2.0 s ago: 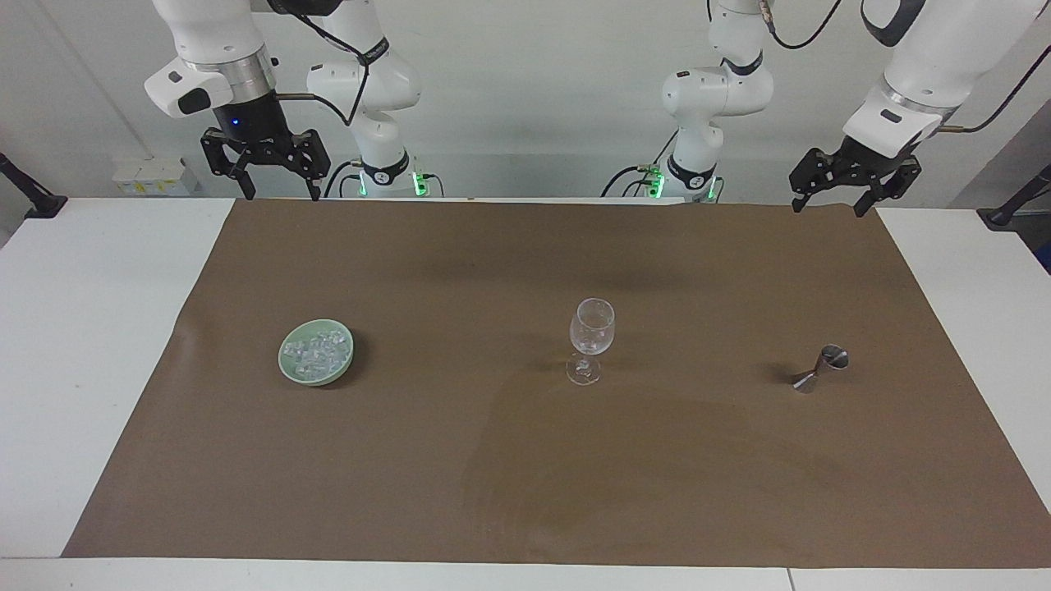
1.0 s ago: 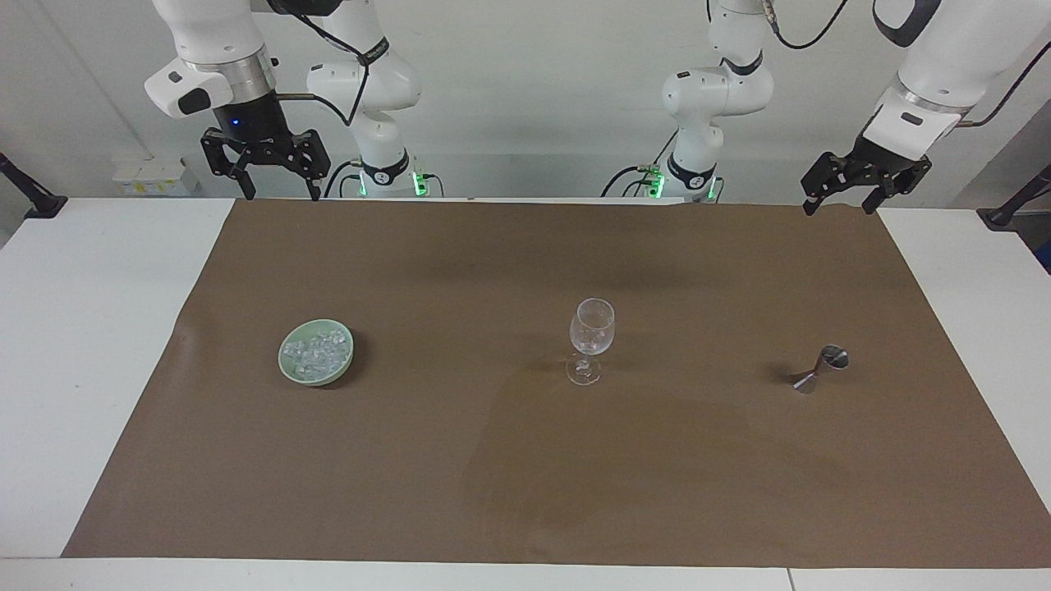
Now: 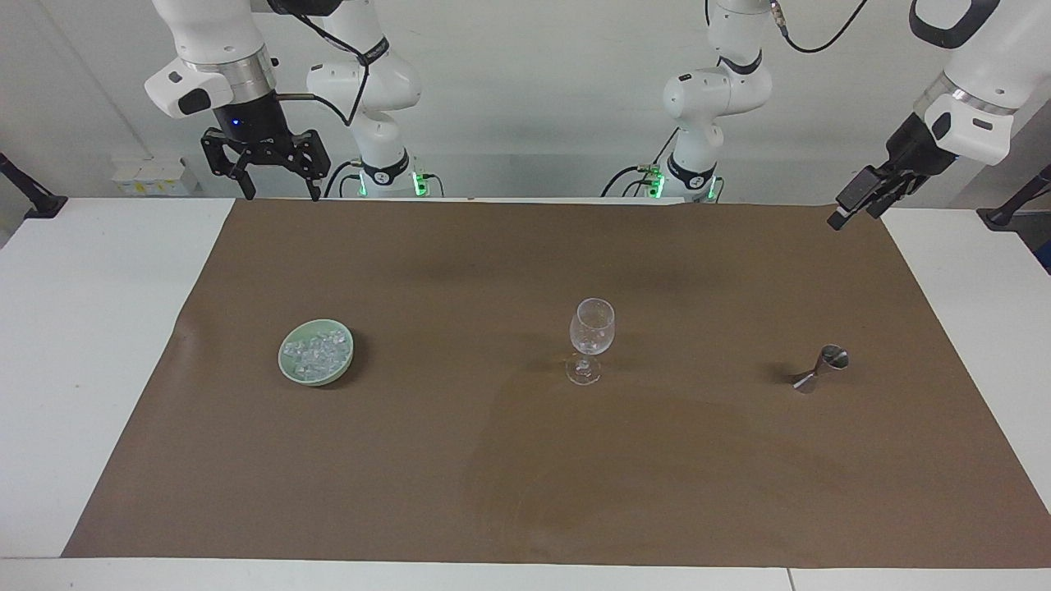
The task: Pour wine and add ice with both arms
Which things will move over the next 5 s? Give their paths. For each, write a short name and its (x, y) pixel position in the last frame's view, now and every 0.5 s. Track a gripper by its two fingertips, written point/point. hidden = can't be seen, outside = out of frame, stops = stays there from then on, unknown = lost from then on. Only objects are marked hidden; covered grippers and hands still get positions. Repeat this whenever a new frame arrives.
robot's left gripper: (836, 226)/(872, 215) (837, 227)/(869, 216) (857, 248)/(873, 234) (860, 285)/(862, 266) (856, 288)/(848, 264) (864, 308)/(841, 274) (858, 345)/(832, 308) (859, 363)/(830, 324) (848, 382)/(820, 343) (846, 394)/(818, 355) (843, 401)/(814, 361)

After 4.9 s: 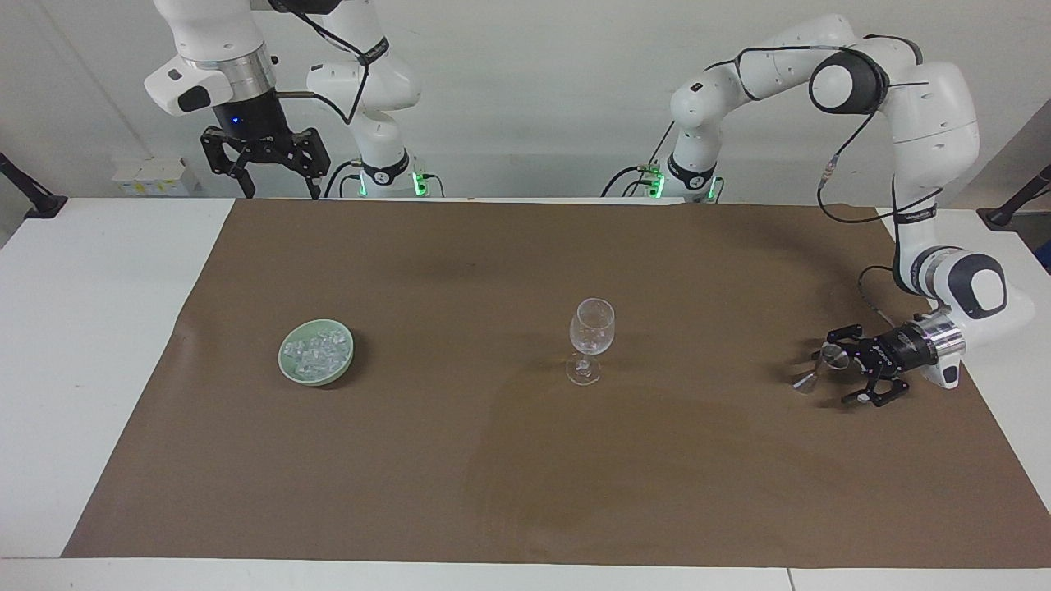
robot's left gripper: (844, 400)/(815, 360) (843, 401)/(815, 362) (841, 400)/(813, 361) (837, 398)/(810, 358) (834, 398)/(807, 359) (829, 397)/(803, 358) (826, 396)/(801, 356) (822, 393)/(801, 359) (820, 389)/(802, 359) stops

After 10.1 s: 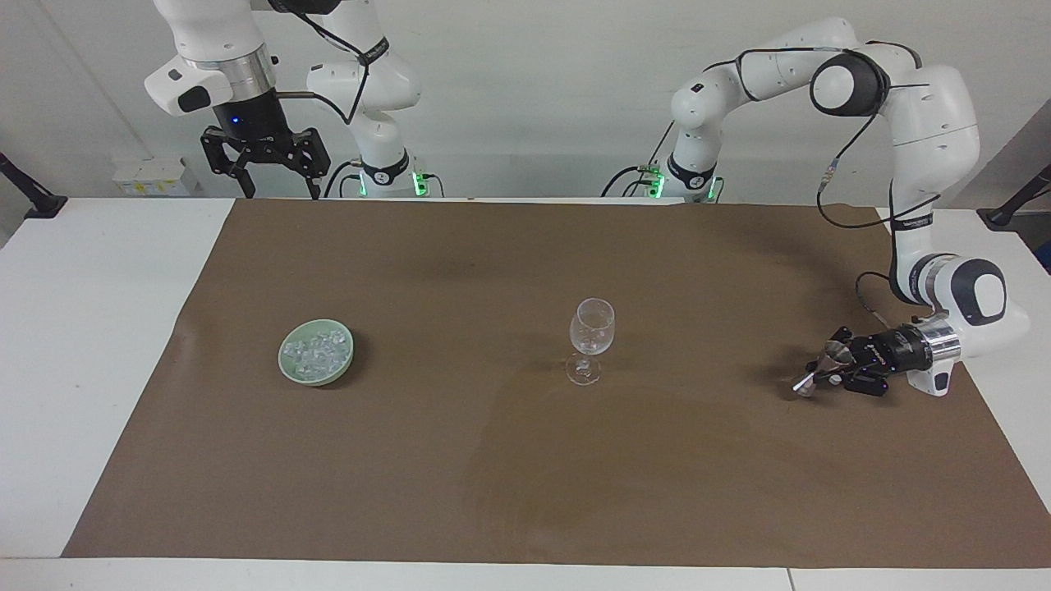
metal jigger: (819, 368) (813, 371) (803, 378) (792, 379) (765, 381) (723, 382) (694, 374) (684, 363) (669, 354) (660, 348) (651, 342)
robot's left gripper: (816, 380)/(810, 370) (810, 382)/(803, 372) (797, 389)/(791, 379) (786, 392)/(780, 381) (761, 394)/(754, 382) (719, 398)/(714, 386) (689, 388)/(685, 377) (682, 378)/(677, 367) (669, 369)/(664, 358) (660, 363)/(655, 353) (649, 356)/(644, 346)

